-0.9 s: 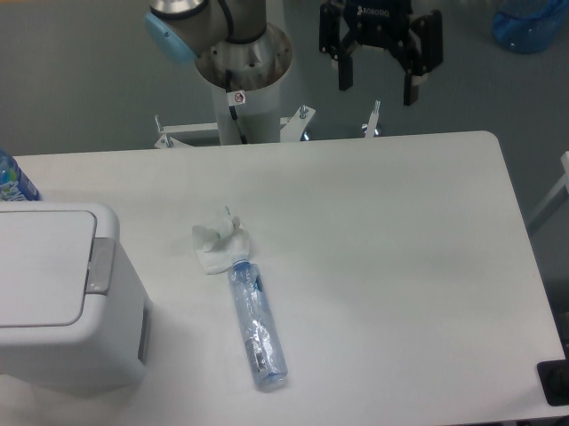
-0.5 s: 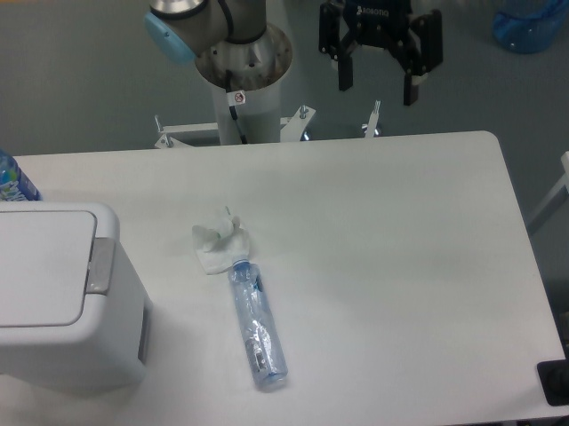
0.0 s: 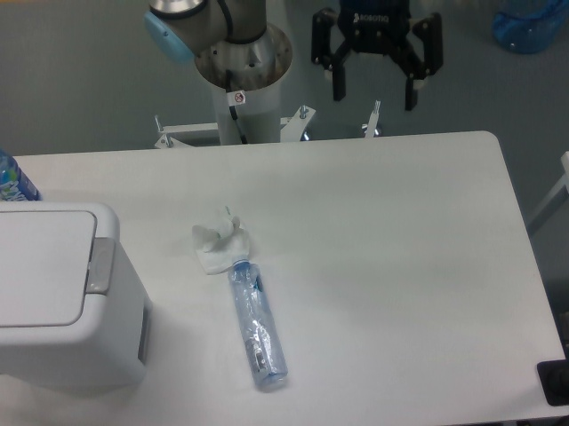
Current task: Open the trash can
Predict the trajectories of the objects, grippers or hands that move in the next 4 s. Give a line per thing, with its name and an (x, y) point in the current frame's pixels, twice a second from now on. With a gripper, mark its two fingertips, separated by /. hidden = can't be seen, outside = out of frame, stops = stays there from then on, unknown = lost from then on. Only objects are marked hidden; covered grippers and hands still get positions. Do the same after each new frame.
gripper: (411, 105)/(345, 96) (364, 146)/(294, 143) (277, 208)/(207, 200) (229, 246)/(157, 237) (200, 259)/(130, 248) (189, 267)/(121, 255) (185, 270)/(117, 258) (179, 274)/(112, 260) (178, 272)/(108, 258)

